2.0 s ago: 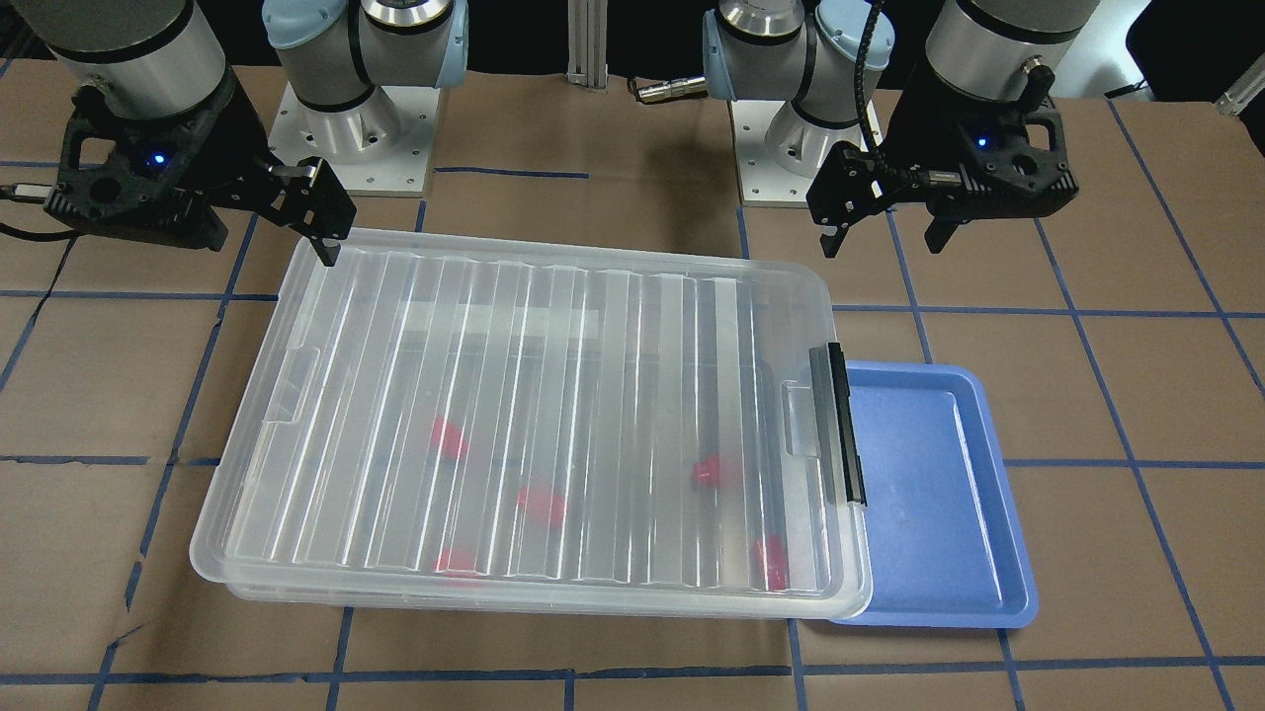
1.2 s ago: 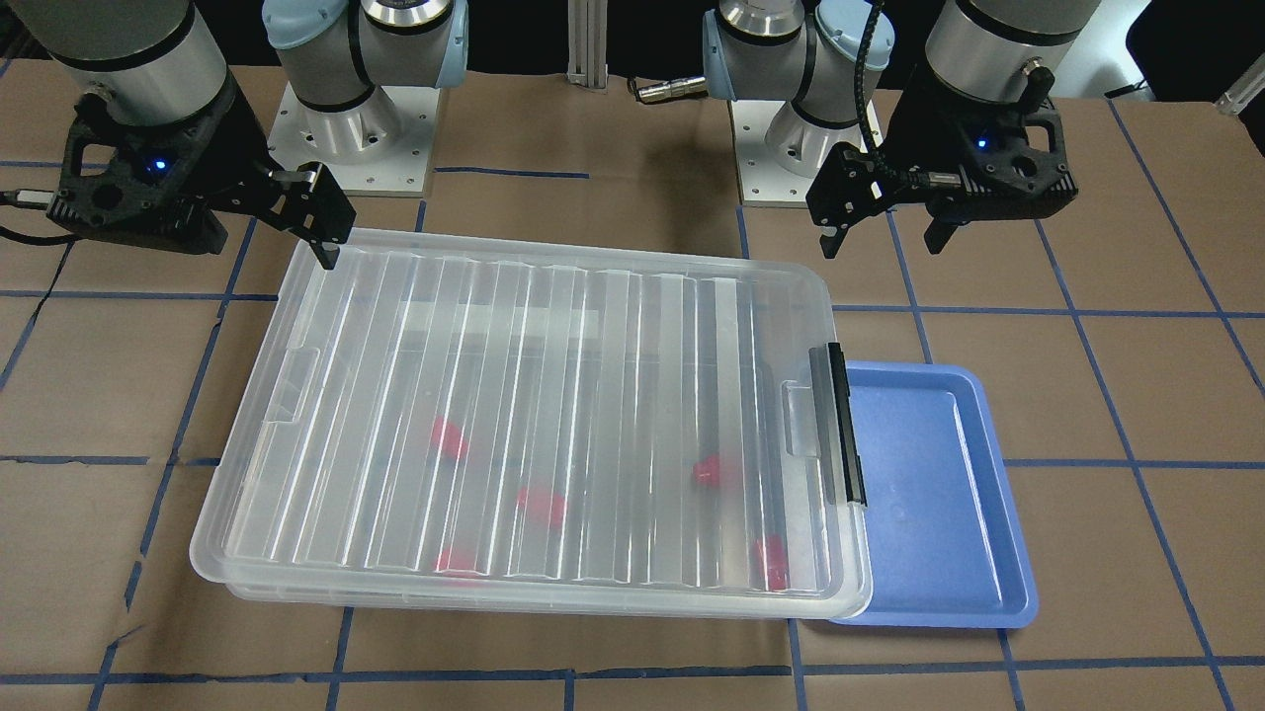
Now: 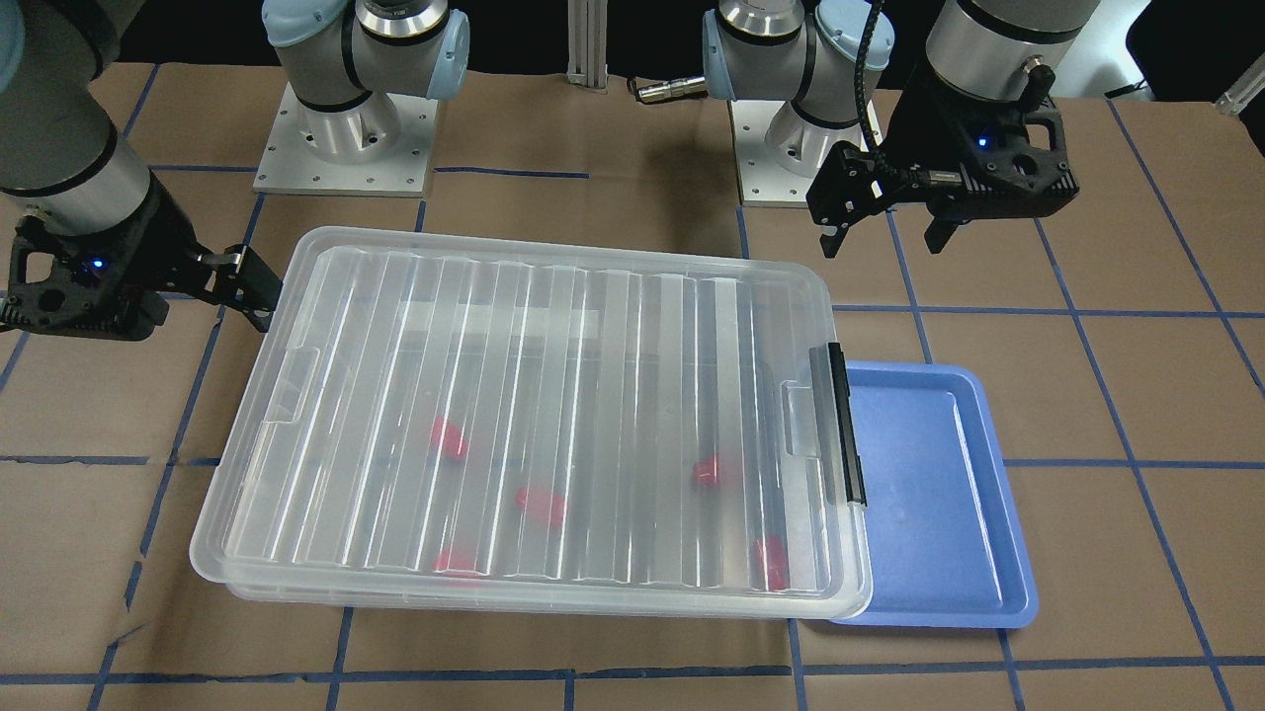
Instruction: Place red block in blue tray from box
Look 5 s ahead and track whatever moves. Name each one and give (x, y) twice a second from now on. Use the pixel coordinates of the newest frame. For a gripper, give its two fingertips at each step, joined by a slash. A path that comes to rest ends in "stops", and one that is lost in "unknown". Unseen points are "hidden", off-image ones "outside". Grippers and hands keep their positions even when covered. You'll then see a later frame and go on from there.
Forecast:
clear ribbed plastic lid: (538, 417) (538, 417) (538, 417) (538, 417) (507, 416) (478, 415) (456, 414) (434, 413) (408, 412) (379, 411) (355, 410)
robot's left gripper: (925, 248)/(830, 251) (925, 248)/(830, 251) (925, 247)/(830, 251) (925, 247)/(830, 251) (925, 248)/(830, 251) (925, 247)/(830, 251) (926, 248)/(830, 251) (926, 248)/(830, 251) (927, 247)/(830, 249) (917, 249)/(818, 238) (906, 256)/(808, 231)
robot's right gripper: (266, 323)/(170, 315) (287, 343)/(200, 336) (287, 346)/(202, 338) (282, 346)/(196, 340) (258, 346)/(172, 343) (224, 344)/(136, 339) (209, 345)/(120, 339) (188, 344)/(99, 338) (167, 340)/(77, 335) (138, 337)/(46, 332) (117, 336)/(23, 330)

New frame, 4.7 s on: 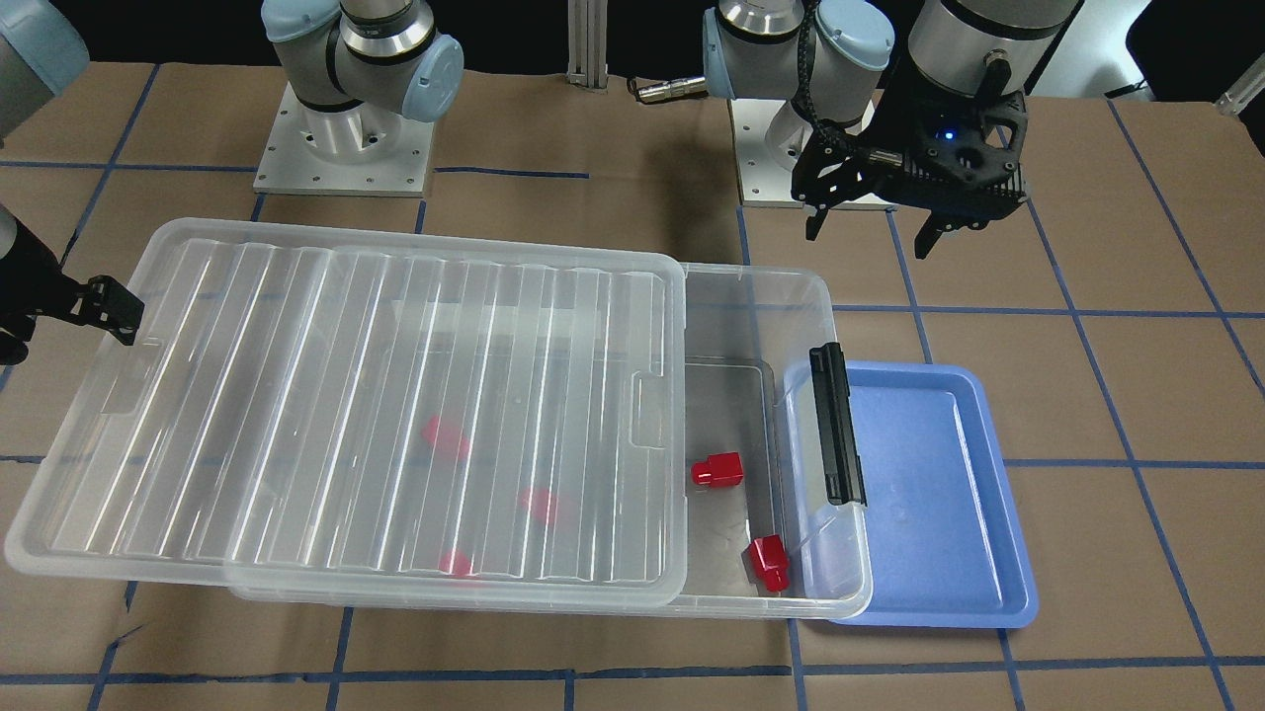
clear ribbed plastic lid: (366, 411) (346, 409) (327, 407) stops
robot's left gripper: (912, 252)/(813, 234) (900, 263)/(805, 228) (889, 289)/(816, 226) (871, 310)/(828, 234) (865, 328)/(842, 249) (843, 354)/(830, 275) (795, 398)/(784, 323) (745, 435)/(739, 363) (731, 469)/(727, 399) (724, 498)/(721, 430) (720, 504)/(717, 440)
robot's right gripper: (128, 337)/(34, 332) (104, 332)/(9, 325) (78, 325)/outside (53, 322)/outside (86, 304)/outside (184, 273)/(74, 245) (285, 261)/(180, 235) (333, 259)/(231, 243) stops

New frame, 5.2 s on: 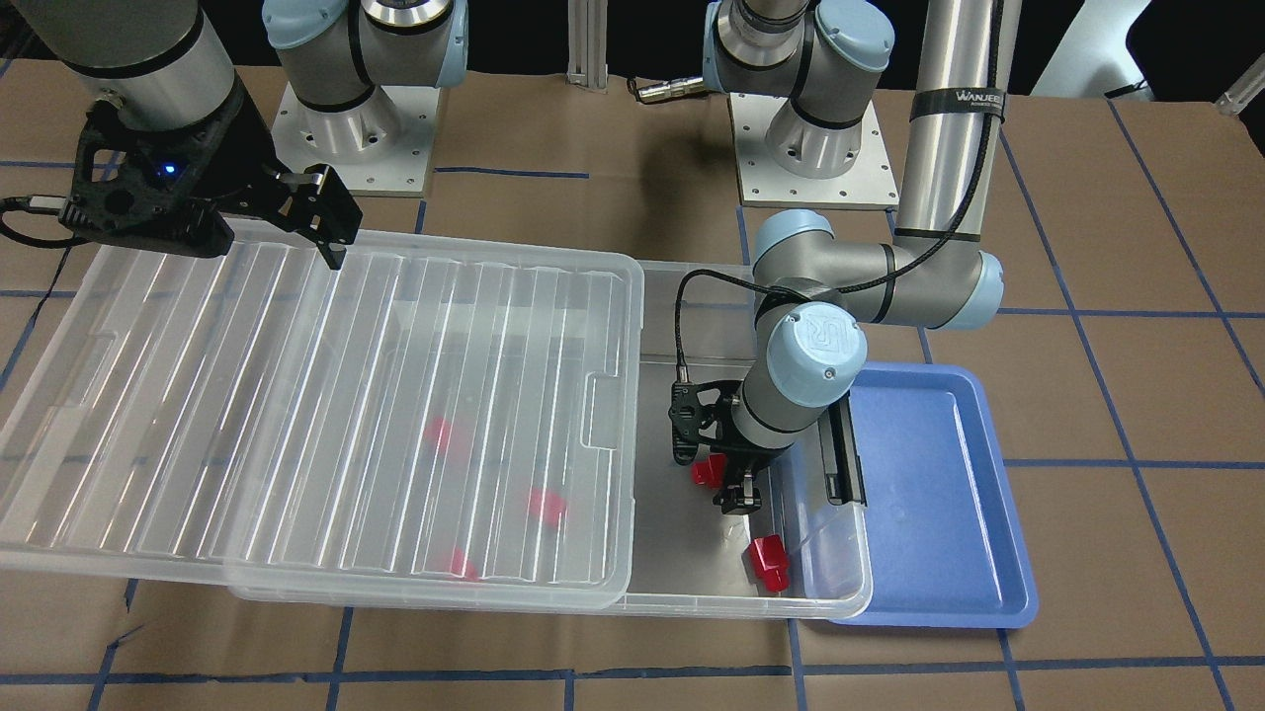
red block: (718, 470) (722, 467) (732, 450) (754, 403) (776, 356) (886, 366) (950, 374) (949, 392) (926, 420) (910, 438) (902, 449)
robot's left gripper: (720, 503)/(716, 446) (720, 491)/(718, 466) (732, 468)/(728, 441) (755, 401)/(750, 372) (782, 375)/(775, 345) (893, 390)/(883, 360) (965, 397)/(955, 368) (955, 406)/(947, 378) (927, 440)/(920, 413) (907, 461)/(901, 435) (898, 469)/(892, 445)
robot's right gripper: (335, 259)/(233, 245) (334, 260)/(232, 245) (334, 260)/(232, 245) (335, 259)/(232, 245) (334, 259)/(231, 245) (267, 267)/(162, 255) (100, 286)/outside (38, 308)/outside (43, 313)/outside (41, 311)/outside (59, 319)/outside

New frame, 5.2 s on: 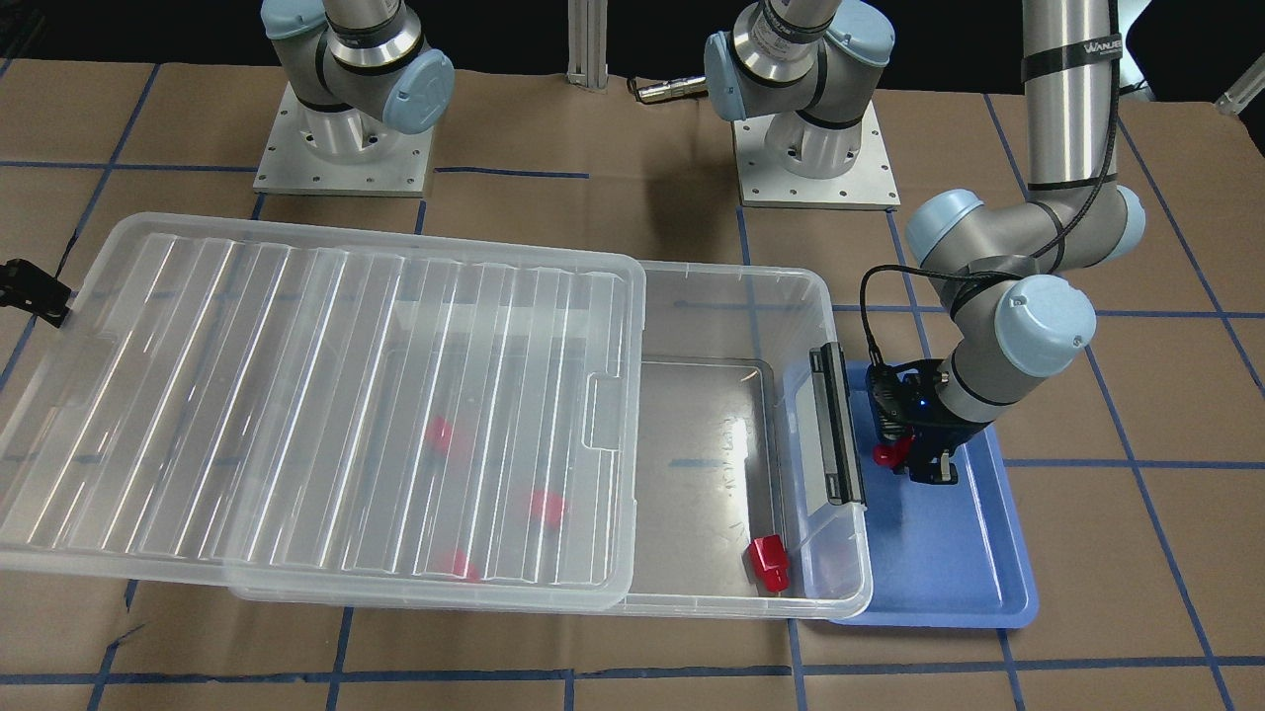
clear ribbed plastic lid: (322, 407) (334, 407) (354, 408) (373, 408) (393, 409) (413, 411) (433, 413) (461, 414) (489, 414) (515, 416) (536, 417)
robot's left gripper: (897, 470)/(891, 445) (897, 474)/(890, 442) (908, 488)/(892, 424) (911, 487)/(894, 422) (917, 468)/(899, 401) (942, 413)/(920, 341) (973, 335)/(947, 258) (975, 298)/(938, 221) (918, 283)/(856, 215) (914, 272)/(821, 233) (900, 255)/(801, 240)
robot's right gripper: (62, 320)/outside (72, 322)/outside (84, 325)/(0, 315) (113, 323)/(30, 314) (143, 321)/(62, 311) (163, 322)/(81, 313) (177, 319)/(95, 311) (201, 320)/(118, 314) (222, 319)/(141, 314) (257, 319)/(176, 317) (267, 319)/(186, 317)

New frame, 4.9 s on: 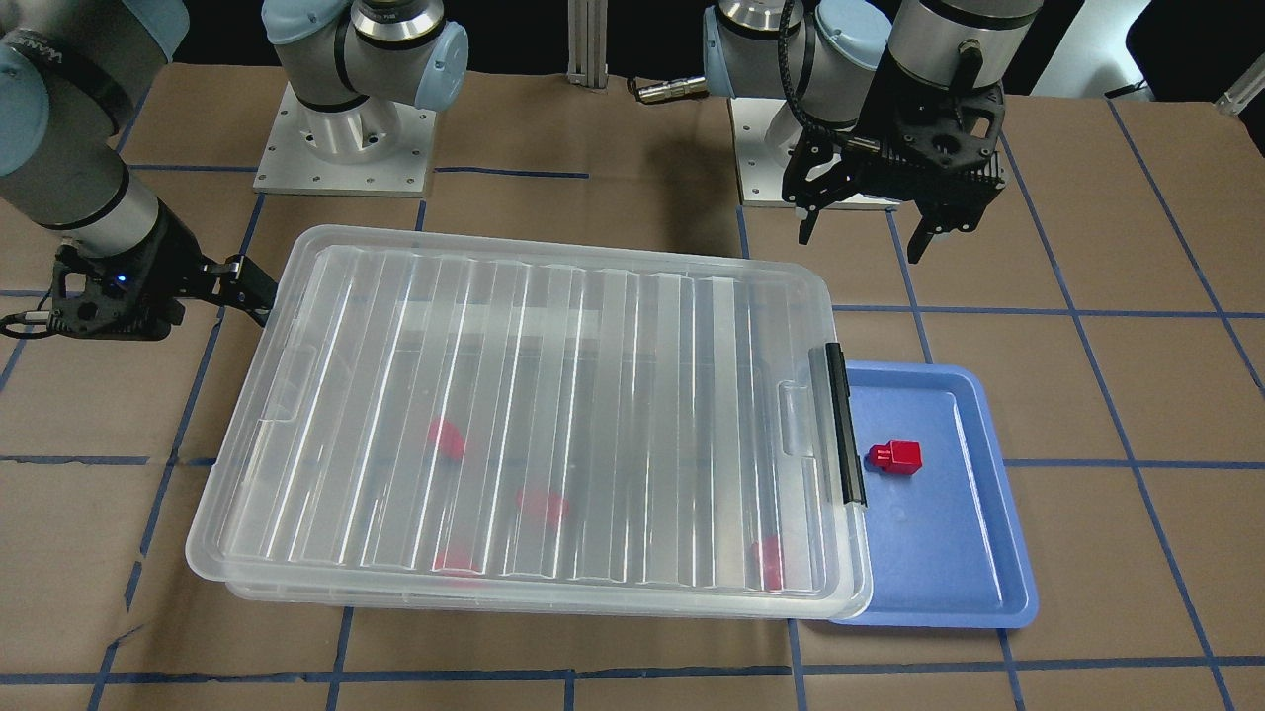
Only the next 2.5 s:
robot's left gripper: (904, 258)/(806, 239) (879, 240)/(782, 236) (875, 229)/(780, 228) (885, 226)/(791, 227) stops
robot's right gripper: (266, 319)/(185, 317) (264, 320)/(182, 319) (239, 312)/(146, 306) (304, 293)/(207, 280) (329, 268)/(228, 250) (325, 268)/(224, 250)

